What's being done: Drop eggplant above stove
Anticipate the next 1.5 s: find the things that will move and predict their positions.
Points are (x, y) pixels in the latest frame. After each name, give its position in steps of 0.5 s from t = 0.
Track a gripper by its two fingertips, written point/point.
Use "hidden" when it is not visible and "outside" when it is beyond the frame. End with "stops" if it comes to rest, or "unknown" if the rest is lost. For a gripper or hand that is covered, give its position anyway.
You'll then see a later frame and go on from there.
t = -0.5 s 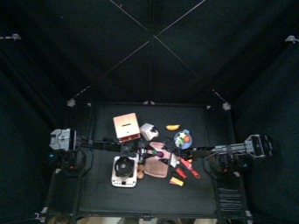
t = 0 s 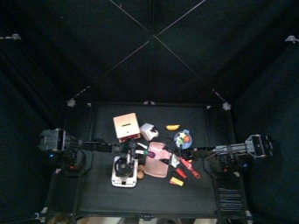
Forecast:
purple toy eggplant: (149, 154) (134, 153) (126, 152) hidden
robot's left gripper: (151, 149)/(150, 157) (134, 149)/(134, 157) (125, 148)/(126, 156) (123, 146)/(125, 155)

